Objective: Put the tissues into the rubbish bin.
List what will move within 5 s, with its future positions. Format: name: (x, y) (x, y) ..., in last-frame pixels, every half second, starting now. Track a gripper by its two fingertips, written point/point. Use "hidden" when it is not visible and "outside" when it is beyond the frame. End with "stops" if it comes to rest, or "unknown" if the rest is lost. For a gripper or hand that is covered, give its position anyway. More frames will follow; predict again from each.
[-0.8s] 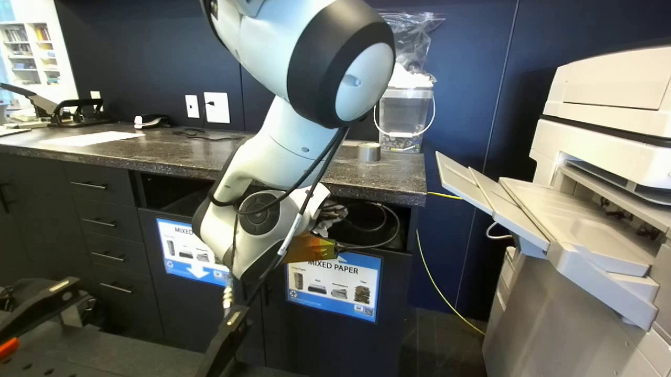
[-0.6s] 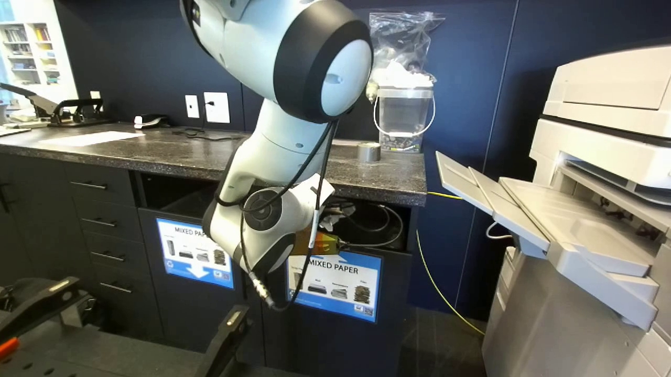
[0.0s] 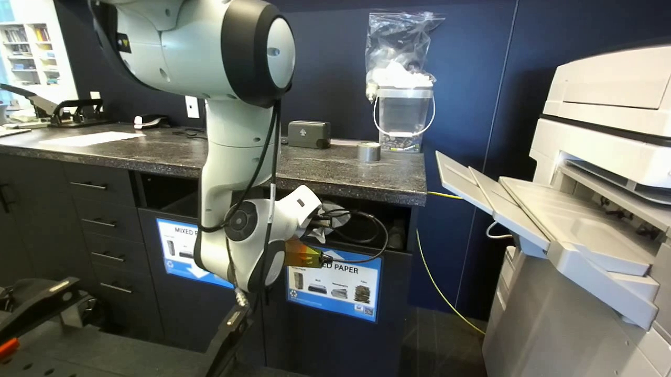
gripper: (323, 221)/(319, 221) (321, 221)/(302, 219) (319, 210)/(293, 207) (318, 219)/(292, 218) (320, 213)/(293, 213) (326, 208)/(298, 210) (332, 204)/(300, 209) (328, 162)/(292, 173) (314, 96)/(273, 108) (273, 27)/(225, 46) (245, 8)/(192, 28)

